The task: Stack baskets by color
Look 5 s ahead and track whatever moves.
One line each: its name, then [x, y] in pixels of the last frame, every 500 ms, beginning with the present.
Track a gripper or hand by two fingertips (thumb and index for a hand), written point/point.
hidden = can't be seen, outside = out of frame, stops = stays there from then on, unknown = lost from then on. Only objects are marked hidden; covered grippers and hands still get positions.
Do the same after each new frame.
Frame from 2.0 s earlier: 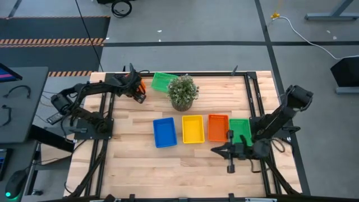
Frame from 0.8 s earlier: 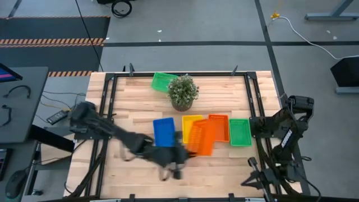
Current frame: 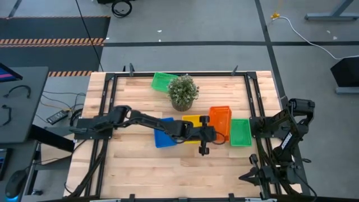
orange plastic basket: [219, 120] [224, 121] [218, 122] [216, 125] [215, 126] [215, 126] [215, 126] [215, 126] [217, 128] [218, 131] [219, 131]
robot's left gripper: [216, 134]/[216, 134] [219, 134]/[219, 135] [214, 135]/[214, 135] [213, 135]/[213, 137] [213, 138]/[213, 141] [178, 144]/[178, 146] [160, 153]/[161, 154] [165, 140]/[165, 140] [168, 138]/[168, 139] [167, 139]/[168, 139] [161, 130]/[161, 130]
robot's right gripper: [235, 176]/[235, 176] [219, 163]/[219, 163] [219, 157]/[219, 157] [220, 157]/[220, 157] [220, 159]/[220, 159] [210, 160]/[210, 159] [207, 138]/[207, 138] [212, 136]/[212, 136] [218, 142]/[218, 142] [224, 139]/[224, 138] [214, 129]/[214, 129]

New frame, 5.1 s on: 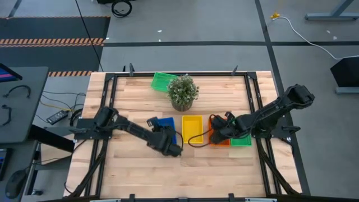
green plastic basket: [165, 82] [165, 82] [165, 82] [165, 82] [165, 82] [165, 82] [166, 83] [166, 83] [163, 81] [144, 72] [156, 106]
human hand: outside outside outside outside outside outside outside [136, 199]/[140, 189] [132, 201]/[134, 195] outside outside
robot's left gripper: [161, 127]/[161, 127] [167, 129]/[167, 129] [169, 138]/[169, 138] [176, 131]/[176, 131] [161, 121]/[161, 121] [153, 101]/[155, 103] [155, 94]/[154, 98] [161, 84]/[160, 89] [155, 88]/[154, 89] [138, 85]/[138, 85] [147, 114]/[147, 114]
robot's right gripper: [213, 127]/[213, 126] [206, 125]/[206, 125] [205, 130]/[205, 130] [211, 134]/[211, 134] [209, 142]/[209, 141] [209, 156]/[209, 156] [210, 146]/[210, 146] [205, 131]/[205, 131] [202, 132]/[202, 131] [202, 130]/[202, 130] [195, 131]/[195, 125]

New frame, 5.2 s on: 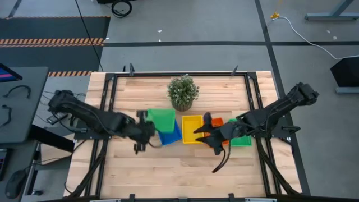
green plastic basket: [160, 120] [169, 133] [173, 132] [222, 139] [243, 136] [242, 134] [241, 132] [240, 132] [238, 132] [235, 133] [232, 133]
green plastic basket: [240, 132] [240, 132] [240, 132] [240, 132] [240, 132] [240, 132] [240, 132] [239, 132] [238, 133] [235, 133] [232, 134]
robot's left gripper: [152, 130]/[152, 130] [158, 139]/[158, 139] [161, 134]/[160, 137] [147, 115]/[148, 120] [150, 117]/[151, 121] [153, 118]/[154, 123] [143, 125]/[144, 129] [151, 127]/[151, 127] [164, 123]/[164, 123] [161, 124]/[161, 124] [151, 129]/[151, 129]
robot's right gripper: [196, 139]/[193, 132] [181, 146]/[176, 140] [182, 144]/[182, 144] [218, 156]/[218, 156] [239, 149]/[239, 149] [238, 143]/[238, 142] [236, 146]/[236, 141] [234, 130]/[234, 130] [229, 132]/[229, 132] [223, 132]/[223, 132] [227, 144]/[227, 144]

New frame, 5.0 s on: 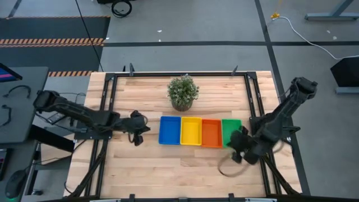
robot's left gripper: [151, 129]/[151, 129] [156, 123]/[156, 123] [153, 104]/[153, 104] [141, 107]/[141, 107] [139, 116]/[139, 116] [139, 118]/[139, 119] stops
robot's right gripper: [227, 144]/[227, 144] [221, 137]/[221, 137] [221, 128]/[221, 128] [224, 124]/[224, 124] [225, 118]/[225, 118] [226, 116]/[226, 115] [224, 108]/[224, 108] [222, 114]/[222, 114] stops

